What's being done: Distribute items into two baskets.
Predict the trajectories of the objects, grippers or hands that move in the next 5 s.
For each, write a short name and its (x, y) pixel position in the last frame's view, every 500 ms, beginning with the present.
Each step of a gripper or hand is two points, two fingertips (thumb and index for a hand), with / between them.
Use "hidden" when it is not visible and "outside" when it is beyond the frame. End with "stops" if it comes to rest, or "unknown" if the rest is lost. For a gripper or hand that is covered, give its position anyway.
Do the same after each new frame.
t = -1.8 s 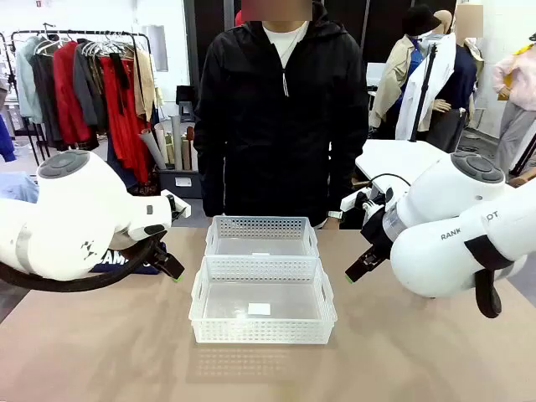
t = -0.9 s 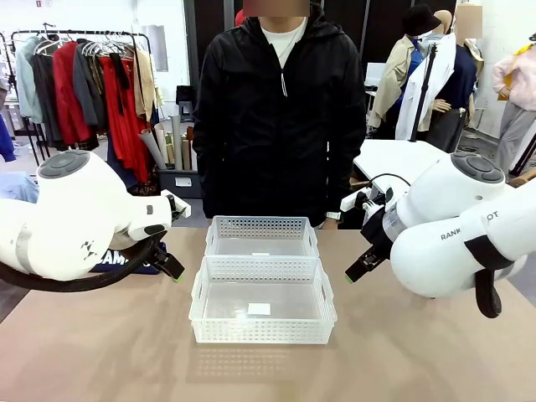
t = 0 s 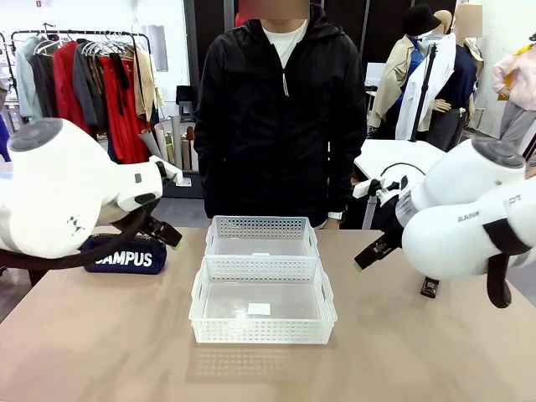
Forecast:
hand on the left: outside outside outside (223, 229)/(218, 239) (234, 190)/(232, 197) (237, 157)/(234, 163) (196, 190)/(172, 197) (179, 203)/(147, 211) (178, 203)/(146, 212) (179, 203)/(148, 211) (182, 201)/(151, 210)
hand on the right: (322, 240)/(327, 250) (322, 240)/(327, 250) (322, 240)/(327, 250) (320, 240)/(325, 250) (321, 238)/(326, 248) (322, 237)/(327, 247) (318, 235)/(323, 245) stops
robot's left gripper: (177, 243)/(148, 228) (146, 209)/(114, 198) (107, 182)/(77, 177) (61, 175)/(34, 176) (59, 202)/(40, 206) (60, 181)/(41, 185) (61, 174)/(41, 176) (60, 175)/(41, 177) (60, 175)/(40, 177) (60, 175)/(41, 177) (65, 178)/(46, 180)
robot's right gripper: (387, 251)/(359, 266) (424, 232)/(398, 242) (456, 209)/(431, 211) (475, 208)/(453, 205) (478, 208)/(459, 203) (486, 205)/(469, 198) (489, 199)/(473, 193) stops

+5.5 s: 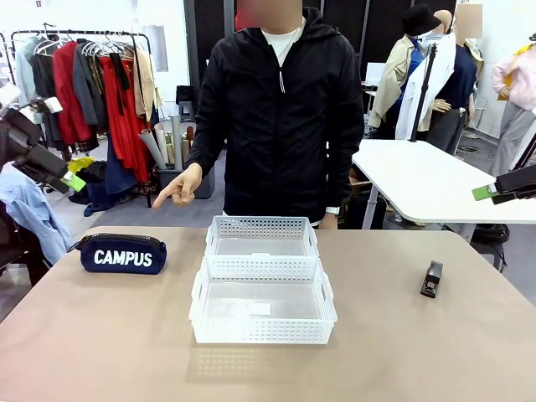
hand on the left: (184, 200)/(153, 208) (186, 201)/(155, 208) (186, 202)/(156, 209) (188, 202)/(158, 210) (189, 203)/(160, 211) (189, 203)/(160, 211) (190, 203)/(160, 211) (190, 202)/(163, 211) (204, 210)/(187, 220) (223, 224)/(217, 234) outside
robot's left gripper: (81, 189)/(68, 191) (95, 210)/(90, 204) (104, 214)/(106, 204) (105, 224)/(119, 211) (98, 236)/(116, 223) (108, 236)/(125, 220) (107, 254)/(125, 236) (109, 267)/(127, 248) (117, 266)/(129, 252) (124, 261)/(128, 256) (125, 260)/(127, 259)

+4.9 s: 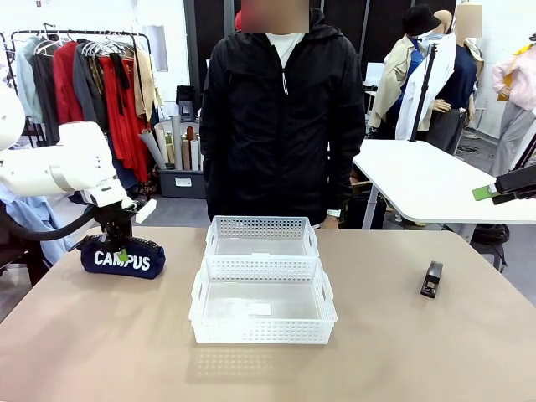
navy CAMPUS pencil case: (122, 257) (121, 249) (99, 201) (78, 152) (70, 155) (63, 157) (57, 159) (57, 159) (57, 159) (57, 159) (64, 165)
hand on the left: outside outside outside outside outside outside (275, 156)/(274, 163) (279, 170)/(269, 180) (280, 180)/(265, 192) (277, 183)/(264, 197) (278, 186)/(264, 200)
robot's left gripper: (126, 260)/(127, 259) (124, 251)/(125, 250) (113, 209)/(113, 208) (85, 157)/(84, 155) (60, 159)/(58, 158) (63, 163)/(61, 162) stops

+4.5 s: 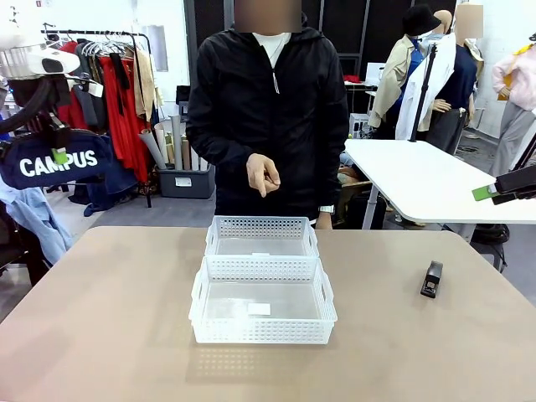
navy CAMPUS pencil case: (57, 159) (64, 165) (78, 180) (95, 205) (106, 228) (135, 241) (165, 254) (188, 265) (154, 255) (101, 234) (85, 226)
hand on the left: (277, 183)/(264, 197) (278, 186)/(264, 200) (281, 188)/(265, 203) (283, 189)/(267, 203) (283, 189)/(267, 203) (283, 189)/(268, 203) (283, 189)/(268, 203) (282, 183)/(264, 175) (280, 182)/(260, 160) (275, 183)/(254, 163) (270, 183)/(250, 164)
robot's left gripper: (63, 162)/(61, 161) (64, 163)/(63, 162) (83, 181)/(82, 180) (110, 210)/(108, 209) (114, 229)/(113, 228) (145, 242)/(145, 240) (175, 254)/(175, 252) (195, 270)/(196, 268) (173, 262)/(173, 260) (101, 232)/(102, 230) (94, 232)/(95, 230)

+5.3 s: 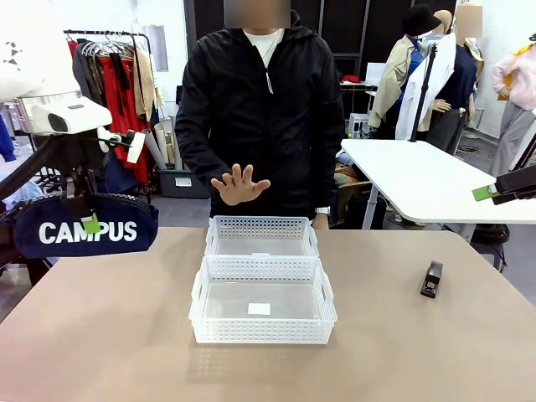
navy CAMPUS pencil case: (86, 226) (86, 226) (86, 226) (86, 226) (86, 226) (89, 225) (108, 216) (142, 207) (185, 207) (213, 205) (232, 210)
hand on the left: (270, 183)/(250, 165) (272, 173)/(252, 155) (272, 147)/(255, 129) (276, 164)/(260, 178) (274, 180)/(258, 202) (271, 179)/(257, 200) (270, 179)/(255, 200) (274, 178)/(258, 199) (280, 178)/(264, 200) stops
hand on the right: (312, 234)/(317, 245) (315, 237)/(320, 247) (322, 238)/(327, 248) (322, 236)/(327, 246) (317, 234)/(322, 244) (315, 232)/(320, 242) (317, 234)/(322, 244) (319, 234)/(324, 244) (326, 235)/(331, 245) stops
robot's left gripper: (95, 230)/(96, 228) (95, 230)/(96, 228) (95, 230)/(96, 228) (95, 230)/(96, 228) (95, 230)/(96, 228) (95, 230)/(96, 228) (114, 220)/(115, 218) (148, 211)/(149, 210) (189, 210)/(190, 209) (218, 210)/(218, 209) (240, 218)/(240, 217)

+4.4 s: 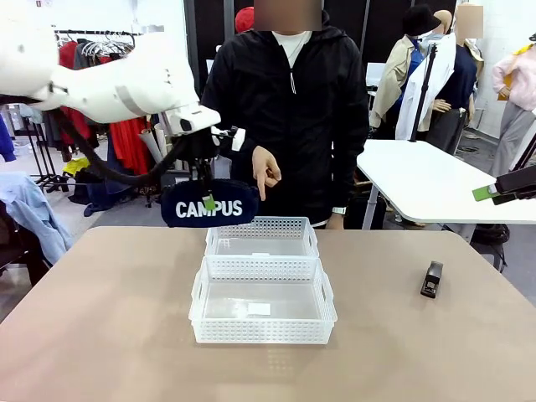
navy CAMPUS pencil case: (209, 203) (228, 209) (247, 215) (259, 220) (260, 231) (258, 238) (257, 242) stops
robot's left gripper: (212, 207)/(213, 205) (236, 218)/(236, 217) (254, 218)/(254, 217) (261, 222)/(261, 221) (263, 232)/(263, 231) (262, 240)/(262, 238) (260, 245)/(260, 243) (260, 249)/(261, 239) (259, 241)/(260, 225) (258, 232)/(259, 216) (258, 233)/(259, 217)

